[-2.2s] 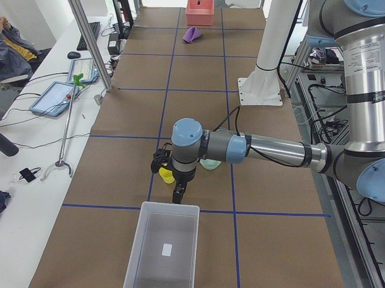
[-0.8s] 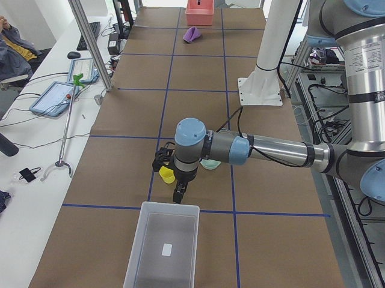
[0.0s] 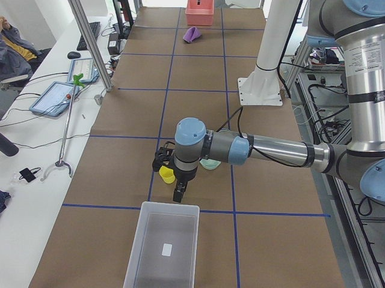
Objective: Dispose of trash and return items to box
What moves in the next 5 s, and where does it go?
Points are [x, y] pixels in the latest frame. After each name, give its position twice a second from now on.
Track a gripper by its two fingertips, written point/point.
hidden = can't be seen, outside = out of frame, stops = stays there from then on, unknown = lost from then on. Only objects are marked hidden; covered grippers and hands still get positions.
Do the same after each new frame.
pale green bowl: [210, 161] [210, 161] [210, 161] [210, 161] [210, 161] [210, 161] hidden hidden hidden hidden [155, 203]
robot's left gripper: [178, 201]/[185, 182] [179, 188]/[184, 171] [188, 179]/[191, 162] [196, 173]/[199, 158] [199, 174]/[203, 160] [201, 175]/[205, 161] [203, 176]/[205, 168] [207, 167]/[207, 167] [198, 165]/[198, 164] [164, 187]/[164, 187] [153, 225]/[153, 224]

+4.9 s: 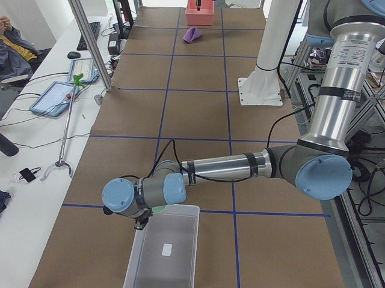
pale green bowl: [155, 203] hidden hidden [162, 236] stops
yellow cup: hidden [168, 173] hidden hidden [168, 173] [168, 173] [168, 173] [168, 173] [168, 173] hidden [155, 210]
robot's left gripper: [151, 220]/[152, 219] [158, 237]/[158, 237] [155, 243]/[158, 229] [144, 218]/[146, 198] [150, 180]/[151, 164] [158, 179]/[158, 165] [161, 186]/[162, 171] [165, 188]/[166, 175] [167, 182]/[167, 179] [166, 171]/[166, 170] [154, 202]/[154, 202]

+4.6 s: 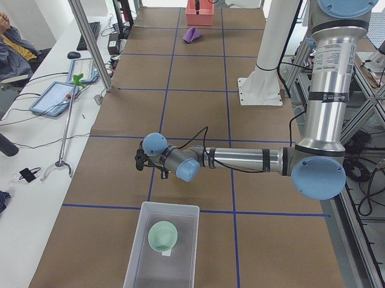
yellow cup: hidden [155, 210] [160, 231] [166, 253] [171, 272] [172, 274] stops
purple cloth: [192, 35] [192, 35] [192, 35] [192, 35] [192, 35] [192, 35] [192, 35] [193, 31] [195, 27] [197, 22] hidden
robot's left gripper: [163, 175]/[163, 174] [151, 213]/[152, 213] [156, 258]/[156, 257] [164, 277]/[164, 276] [170, 281]/[170, 280] [170, 281]/[170, 280] [167, 286]/[170, 272] outside/[169, 265] [154, 277]/[158, 253] [143, 233]/[145, 213] [146, 230]/[148, 210]
robot's right gripper: [197, 17]/[196, 13] [194, 20]/[193, 15] [193, 22]/[193, 18] [193, 23]/[193, 19] [192, 24]/[192, 20] [191, 27]/[190, 23] [191, 34]/[190, 29] [193, 35]/[193, 31] [193, 32]/[193, 32] [197, 18]/[197, 18] outside

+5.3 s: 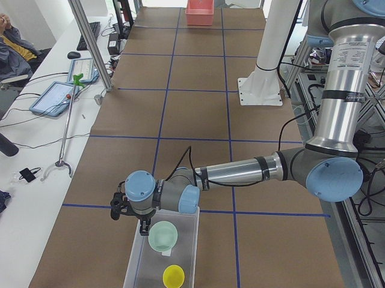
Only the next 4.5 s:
robot's left gripper: [146, 230]/[148, 210] [147, 230]/[149, 211] [146, 227]/[148, 207] [143, 196]/[146, 176] [151, 191]/[154, 170] [157, 196]/[161, 174] [165, 200]/[168, 179] [166, 196]/[169, 175] [169, 200]/[174, 179] [174, 197]/[178, 177]
robot's right gripper: outside outside outside [195, 1]/outside [191, 4]/outside [190, 6]/[189, 2] stops

